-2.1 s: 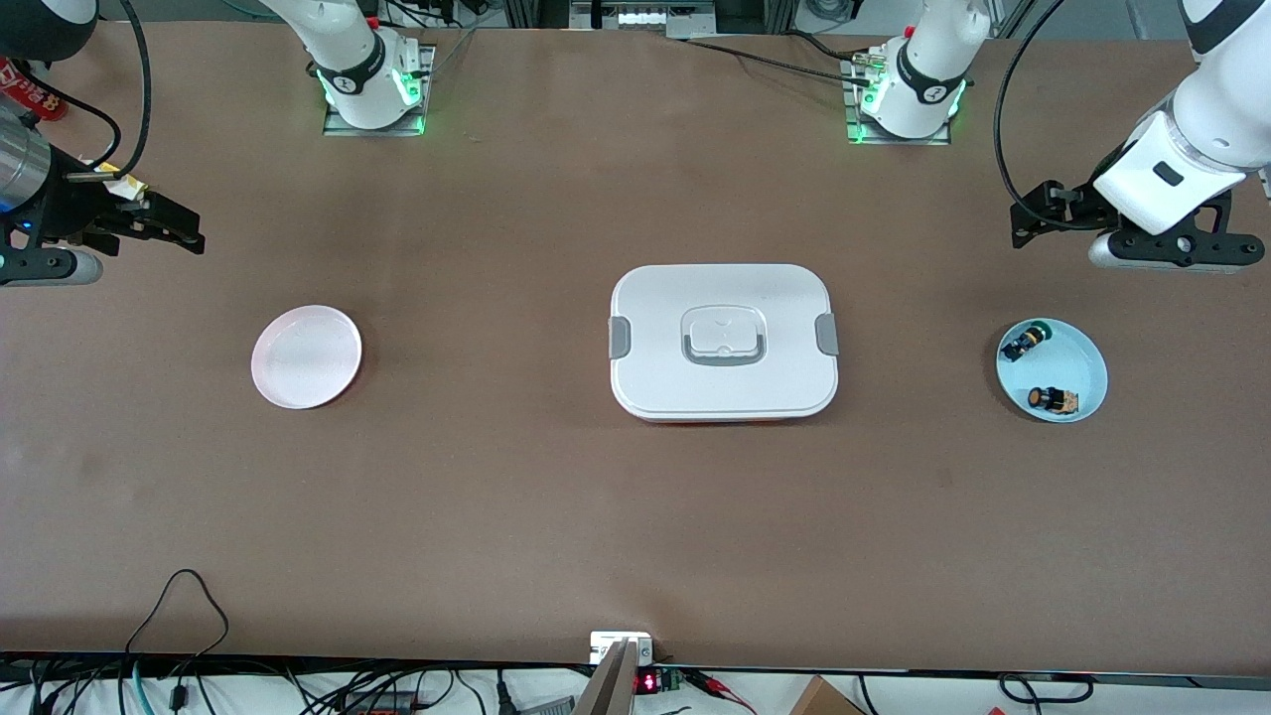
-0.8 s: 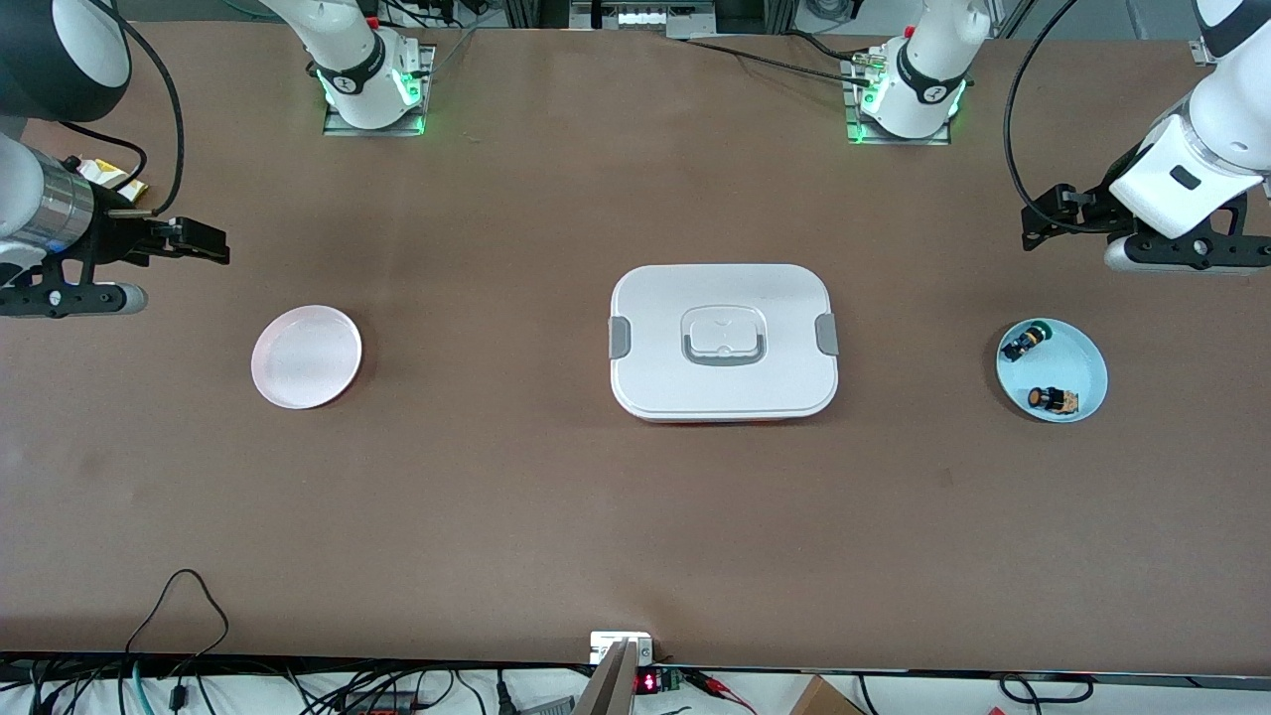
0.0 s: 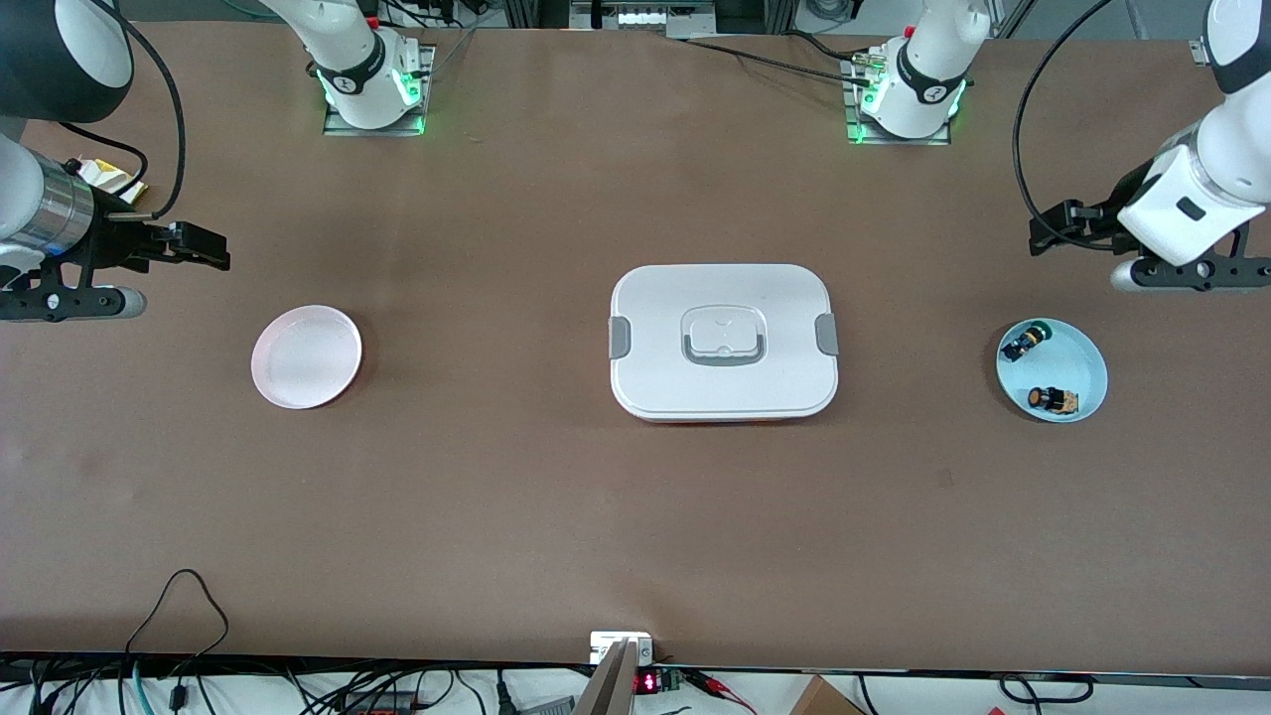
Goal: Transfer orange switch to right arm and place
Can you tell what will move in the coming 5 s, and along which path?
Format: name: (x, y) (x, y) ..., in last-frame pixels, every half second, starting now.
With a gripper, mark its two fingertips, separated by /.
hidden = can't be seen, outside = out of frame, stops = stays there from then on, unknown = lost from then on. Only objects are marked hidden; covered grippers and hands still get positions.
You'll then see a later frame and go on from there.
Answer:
orange and black switch: (1053, 399) (1053, 399) (1053, 399) (1053, 399) (1053, 399) (1053, 399) (1053, 399) (1053, 399) (1051, 398) (1048, 386) (1042, 365)
robot's left gripper: (1033, 248)/(1109, 248) (1016, 278)/(1089, 278) (1039, 336)/(1105, 338) (1054, 367)/(1113, 376) (1035, 384)/(1089, 395) (1035, 386)/(1089, 397) (1026, 391)/(1078, 401) (1024, 398)/(1076, 409) (1024, 398)/(1071, 408) (1026, 394)/(1064, 403) (1033, 361)/(1071, 376)
robot's right gripper: (150, 265)/(223, 263) (176, 274)/(249, 269) (188, 278)/(261, 273) (193, 282)/(264, 276) (193, 283)/(264, 277) (194, 283)/(265, 278) (208, 283)/(280, 276) (211, 283)/(282, 275) (211, 283)/(282, 276) (221, 282)/(292, 272) (247, 275)/(319, 261)

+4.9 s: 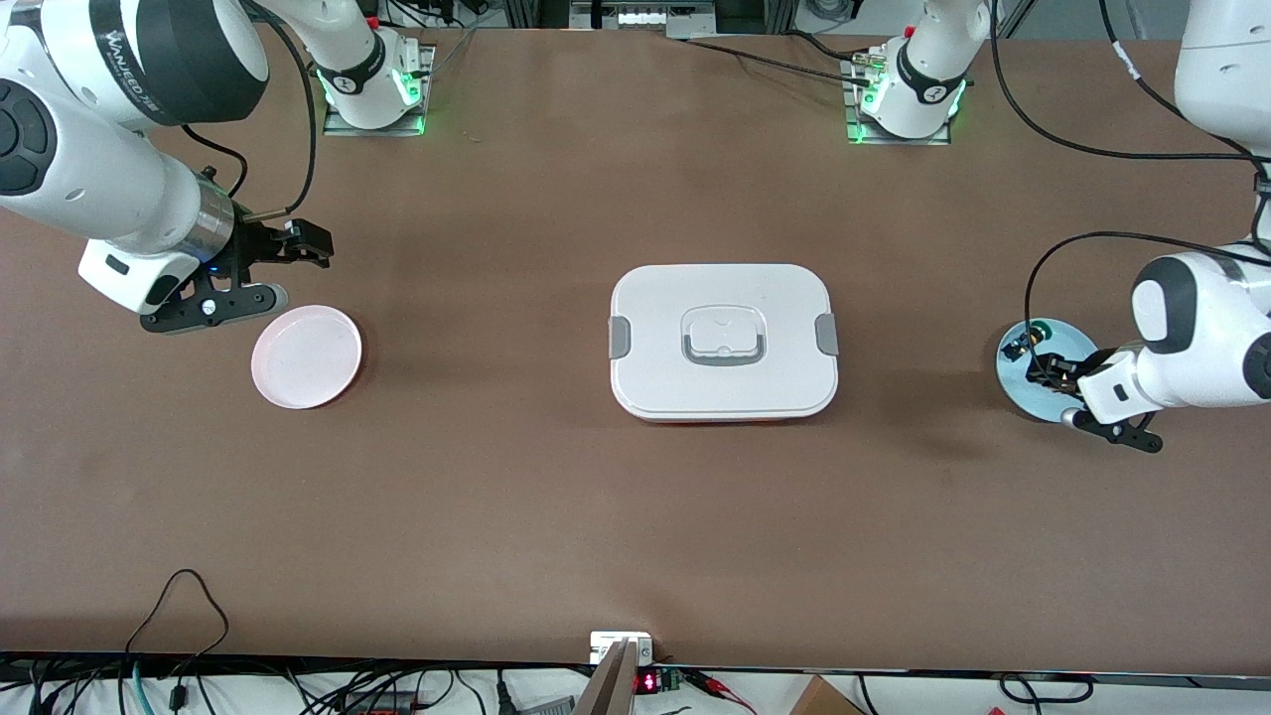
orange and black switch: (1049, 371) (1021, 350) (959, 351) (855, 303) (719, 269) (628, 261) (605, 264) stops
robot's left gripper: (1031, 372)/(1069, 386) (1006, 339)/(1039, 357) (946, 330)/(958, 367) (864, 276)/(851, 329) (711, 235)/(700, 297) (622, 229)/(618, 293) (605, 228)/(603, 292) stops
robot's right gripper: (248, 275)/(320, 262) (247, 274)/(319, 261) (267, 271)/(336, 256) (353, 240)/(405, 217) (405, 234)/(431, 221) (434, 246)/(430, 253) (447, 254)/(437, 274) (495, 253)/(488, 279) (542, 248)/(540, 277) (578, 249)/(577, 284) (601, 230)/(605, 263)

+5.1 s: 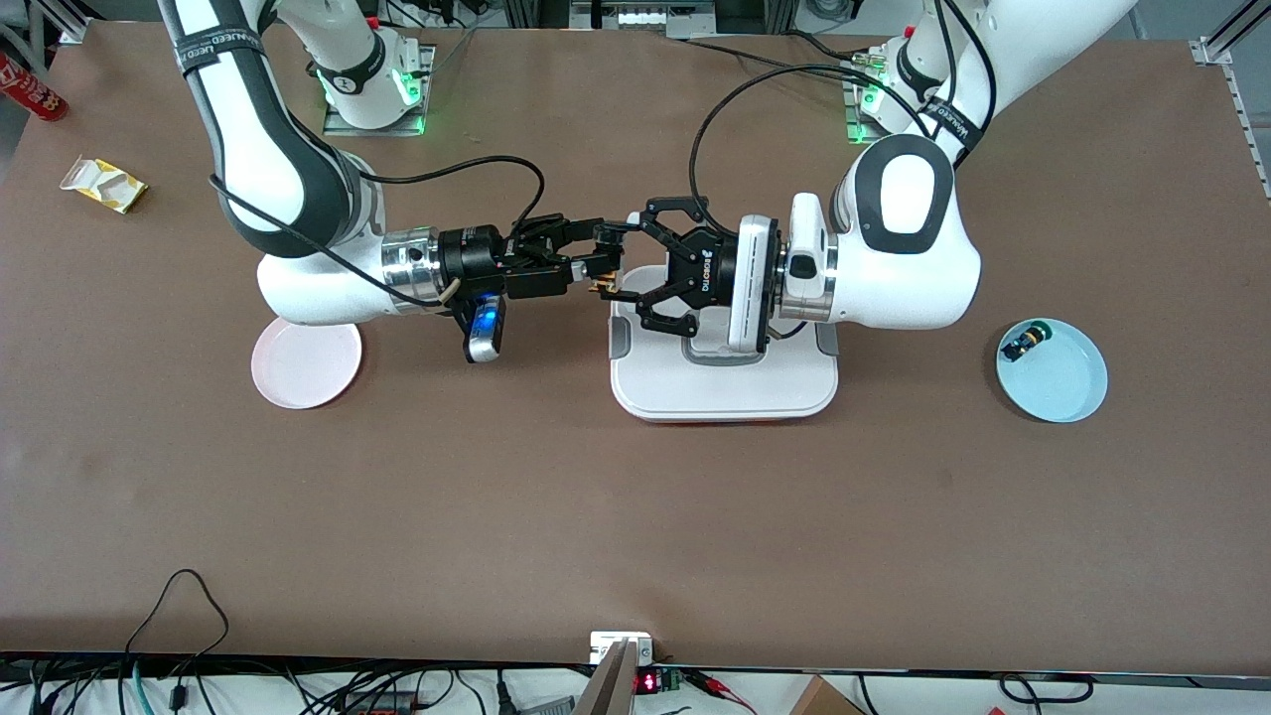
orange and black switch: (604, 264) (604, 264) (604, 264) (591, 266) (569, 269) (546, 272) (482, 271) (417, 287) (373, 308) hidden hidden
robot's left gripper: (604, 229)/(602, 290) (603, 227)/(601, 289) (603, 227)/(601, 288) (603, 224)/(600, 288) (615, 219)/(611, 302) (650, 192)/(642, 280) (748, 160)/(736, 245) (810, 146)/(816, 222) (880, 199)/(917, 257) (929, 233)/(997, 273) (1032, 278)/(1113, 290)
robot's right gripper: (605, 228)/(610, 260) (609, 238)/(610, 258) (609, 241)/(610, 257) (608, 240)/(609, 255) (603, 244)/(604, 259) (558, 260)/(560, 273) (474, 265)/(483, 267) (412, 279)/(428, 268) (324, 335)/(341, 314) (288, 375)/(300, 349) (265, 381)/(274, 355)

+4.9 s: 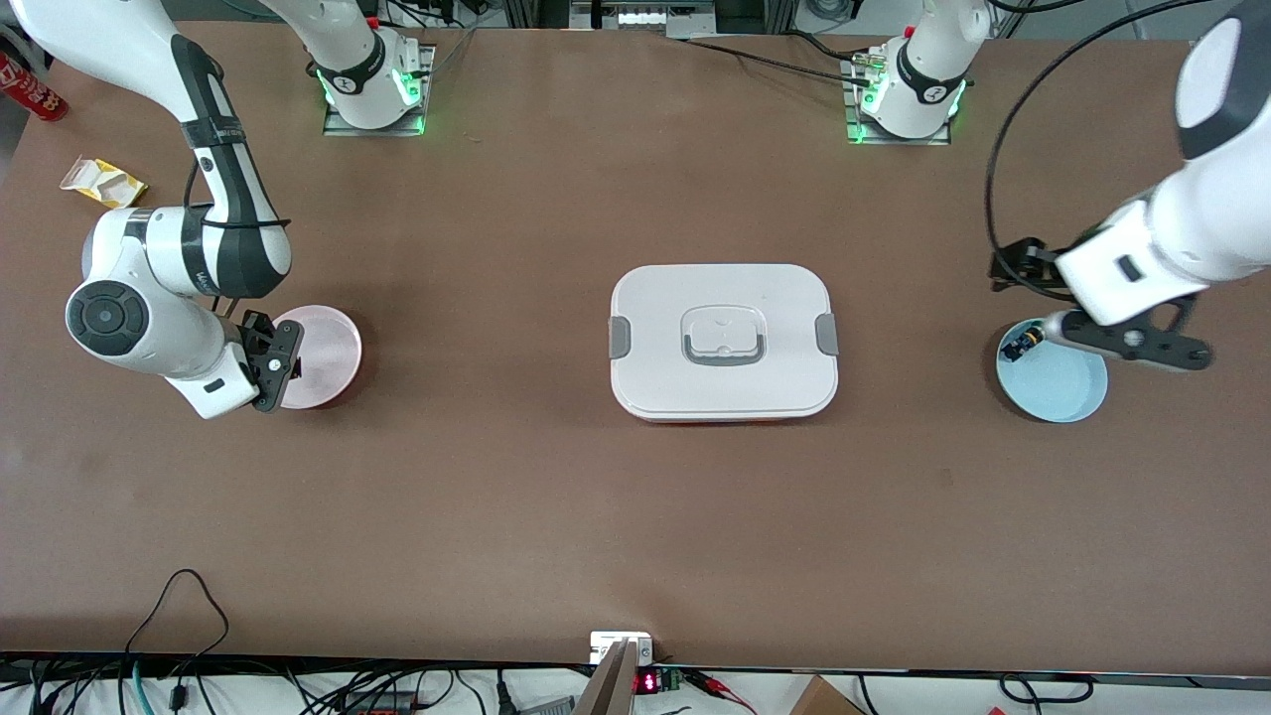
robot's left gripper: (1000, 283)/(1078, 301) (1030, 232)/(1110, 242) (1033, 241)/(1113, 250) (1040, 248)/(1119, 256) (1043, 259)/(1124, 267) stops
robot's right gripper: (263, 382)/(273, 356) (283, 375)/(291, 351) (297, 372)/(305, 349) (284, 383)/(295, 349) (250, 399)/(279, 350) (240, 370)/(290, 331) (254, 313)/(316, 298) (191, 285)/(267, 276) (123, 265)/(201, 264) (132, 256)/(207, 256) (113, 221)/(189, 222)

